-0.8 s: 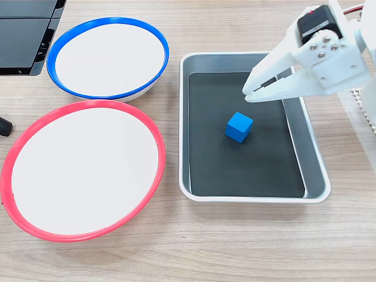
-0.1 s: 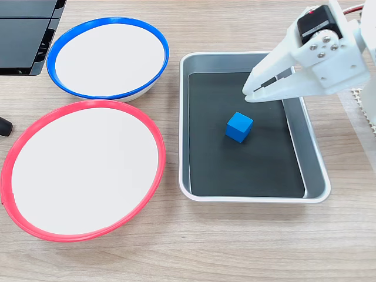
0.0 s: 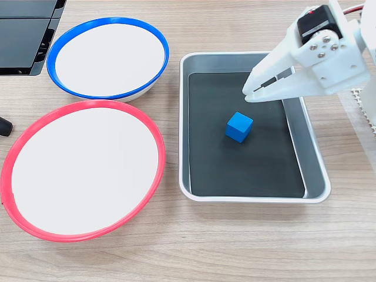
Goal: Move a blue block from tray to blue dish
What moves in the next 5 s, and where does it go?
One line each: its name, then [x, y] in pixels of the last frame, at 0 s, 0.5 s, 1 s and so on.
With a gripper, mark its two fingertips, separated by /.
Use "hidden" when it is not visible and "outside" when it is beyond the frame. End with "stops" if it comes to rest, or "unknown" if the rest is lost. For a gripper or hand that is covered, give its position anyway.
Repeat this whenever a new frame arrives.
blue block: [239, 127] [239, 127] [239, 127] [239, 127] [240, 126] [221, 110] hidden [79, 27] [99, 65] [109, 85] [109, 85]
white robot gripper: [244, 92]/[246, 99] [244, 82]/[246, 89] [245, 62]/[248, 63] [246, 116]/[249, 98] [240, 141]/[246, 119] [215, 123]/[225, 104] outside outside outside [226, 84]/[227, 92] [237, 92]/[239, 100]

